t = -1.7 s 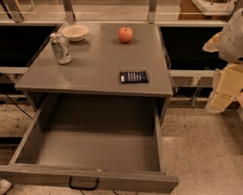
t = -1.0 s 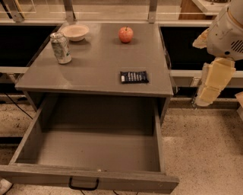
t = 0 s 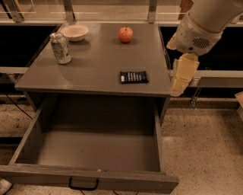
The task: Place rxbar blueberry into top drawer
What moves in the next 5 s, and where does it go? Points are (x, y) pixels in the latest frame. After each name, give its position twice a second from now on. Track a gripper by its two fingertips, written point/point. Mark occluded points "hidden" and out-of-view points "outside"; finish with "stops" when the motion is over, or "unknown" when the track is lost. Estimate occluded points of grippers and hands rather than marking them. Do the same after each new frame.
robot gripper: (174, 94)/(168, 46) (166, 91)/(161, 48) (160, 89)/(156, 49) (154, 88)/(151, 50) (147, 86)/(144, 53) (143, 85)/(139, 55) (143, 85)/(139, 55) (142, 85)/(139, 55) (141, 86)/(137, 56) (140, 87)/(135, 57) (139, 87)/(135, 59)

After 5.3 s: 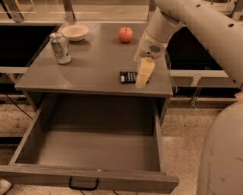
robot gripper: (139, 87)/(135, 59) (138, 87)/(134, 58) (139, 89)/(134, 60) (138, 88)/(133, 63) (136, 87)/(132, 67) (136, 87)/(132, 68) (133, 85)/(131, 71) (132, 84)/(130, 73) (133, 86)/(129, 70) (134, 89)/(129, 65) (136, 91)/(131, 59)

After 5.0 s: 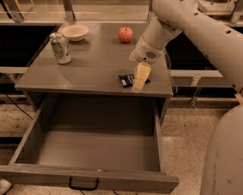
dark blue rxbar: (134, 80) (134, 80) (134, 80) (134, 80) (134, 80) (135, 80) (135, 79) (135, 76) (136, 68) (137, 61) (138, 56)
robot gripper: (136, 91)/(131, 59) (135, 94)/(129, 62) (133, 94)/(128, 66) (131, 93)/(127, 70) (129, 88)/(126, 72) (128, 85)/(125, 74) (128, 85)/(125, 74) (128, 81)/(125, 71) (129, 73)/(126, 63) (131, 66)/(127, 56) (131, 60)/(128, 50)

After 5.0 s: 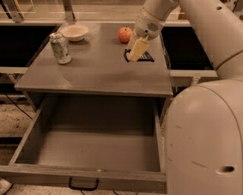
dark blue rxbar: (138, 56) (141, 57) (157, 63) (166, 67) (166, 67) (161, 67) (154, 73) (150, 76) (140, 88) (131, 103) (128, 110)
robot gripper: (131, 60)/(128, 50) (134, 61)/(132, 50) (150, 67)/(148, 56) (159, 70)/(157, 59) (159, 71)/(157, 58) (154, 73)/(151, 59) (147, 80)/(142, 63) (143, 83)/(139, 67) (135, 96)/(130, 79) (126, 110)/(120, 94) (122, 117)/(117, 101)

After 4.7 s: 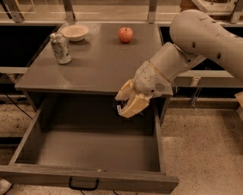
dark blue rxbar: (128, 108) (128, 112) (127, 121) (125, 130) (123, 133) (119, 140) (115, 146) (111, 152) (109, 154) (109, 157) (109, 157)
robot gripper: (123, 115)/(117, 99) (122, 118)/(117, 102) (121, 127)/(117, 111) (119, 137)/(116, 121) (117, 139)/(115, 124) (112, 146)/(111, 131) (107, 152)/(107, 137) (103, 157)/(104, 143) (101, 158)/(102, 145) (100, 161)/(101, 148) (99, 163)/(101, 149)

